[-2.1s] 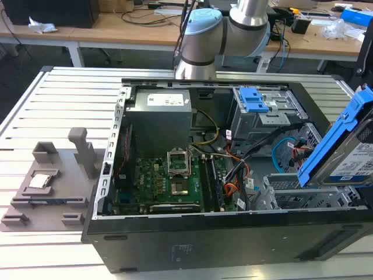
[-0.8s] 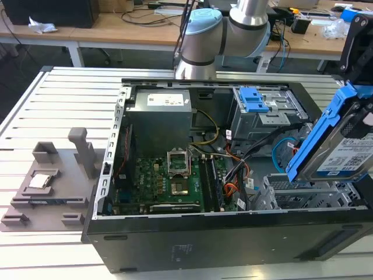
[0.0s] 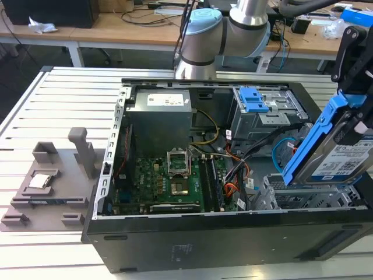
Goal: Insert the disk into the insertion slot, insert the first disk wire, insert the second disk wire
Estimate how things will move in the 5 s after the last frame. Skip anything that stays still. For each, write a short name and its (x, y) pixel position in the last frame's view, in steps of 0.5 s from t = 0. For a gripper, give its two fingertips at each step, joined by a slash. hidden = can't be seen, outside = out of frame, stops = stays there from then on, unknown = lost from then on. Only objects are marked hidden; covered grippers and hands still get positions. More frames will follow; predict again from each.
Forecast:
hard disk in blue caddy: (349, 144) (346, 147) (344, 150) (342, 152) (340, 154) (339, 156) (342, 152) (339, 148) (335, 150) (330, 154) (326, 158)
gripper: (334, 122)/(346, 137) (332, 125)/(343, 141) (330, 128)/(341, 144) (327, 132)/(337, 148) (325, 136)/(335, 151) (323, 137)/(333, 153) (327, 132)/(338, 148) (326, 128)/(336, 144) (322, 128)/(332, 144) (319, 132)/(327, 148) (316, 137)/(324, 152)

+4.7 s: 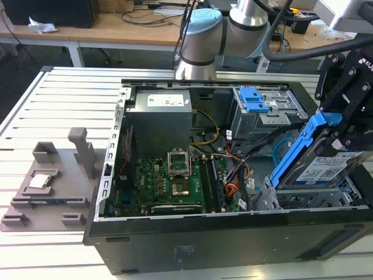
hard disk in blue caddy: (328, 156) (325, 160) (323, 163) (320, 166) (318, 169) (316, 172) (314, 174) (313, 175) (312, 176) (311, 177) (310, 178)
gripper: (317, 134)/(326, 150) (315, 138)/(323, 154) (312, 143)/(320, 158) (310, 146)/(317, 161) (308, 148)/(316, 164) (307, 150)/(314, 166) (305, 153)/(312, 169) (304, 155)/(311, 170) (303, 153)/(312, 172) (303, 153)/(312, 172) (305, 149)/(314, 169)

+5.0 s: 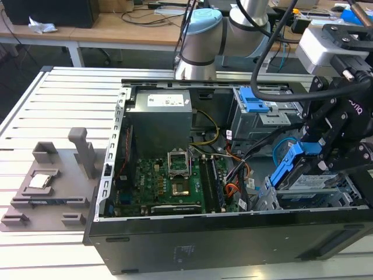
hard disk in blue caddy: (310, 178) (298, 193) (291, 201) (288, 205) stops
gripper: (305, 149)/(314, 169) (307, 146)/(317, 166) (309, 143)/(320, 162) (311, 146)/(318, 159) (314, 152)/(314, 153) (317, 151)/(317, 152) (328, 147)/(328, 148) (331, 149)/(331, 149) (332, 150)/(332, 150) stops

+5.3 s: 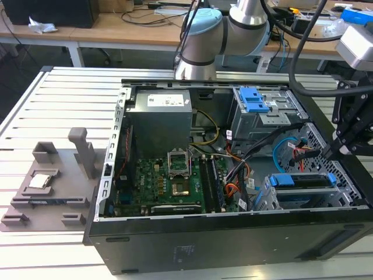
gripper: (333, 154)/(333, 154) (333, 154)/(333, 154) (333, 154)/(333, 154) (333, 154)/(333, 154) (332, 152)/(333, 153) (328, 145)/(328, 145) (326, 146)/(326, 146) (325, 148)/(325, 148) (324, 148)/(325, 149) (321, 143)/(328, 154) (320, 143)/(327, 156)

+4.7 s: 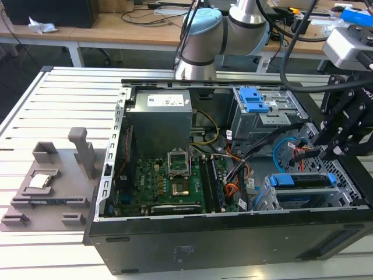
black disk power connector with coloured wires: (307, 154) (307, 154) (307, 154) (307, 154) (307, 154) (307, 154) (307, 154) (307, 156) (307, 157) (308, 161) (311, 170)
gripper: (321, 142)/(328, 155) (318, 145)/(325, 158) (317, 146)/(324, 159) (313, 146)/(320, 158) (313, 146)/(319, 158) (312, 145)/(319, 157) (311, 147)/(318, 159) (312, 149)/(317, 157) (313, 151)/(315, 154) (316, 155)/(318, 158) (320, 163)/(322, 166)

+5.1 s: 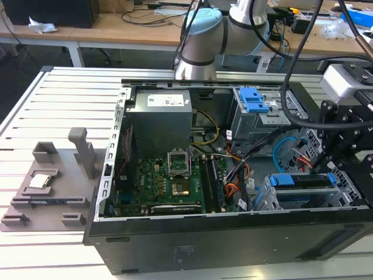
gripper: (320, 164)/(323, 167) (320, 166)/(322, 169) (319, 168)/(321, 171) (319, 168)/(320, 171) (318, 169)/(320, 173) (319, 170)/(320, 173) (319, 166)/(323, 173) (324, 159)/(327, 165) (329, 157)/(329, 157) stops

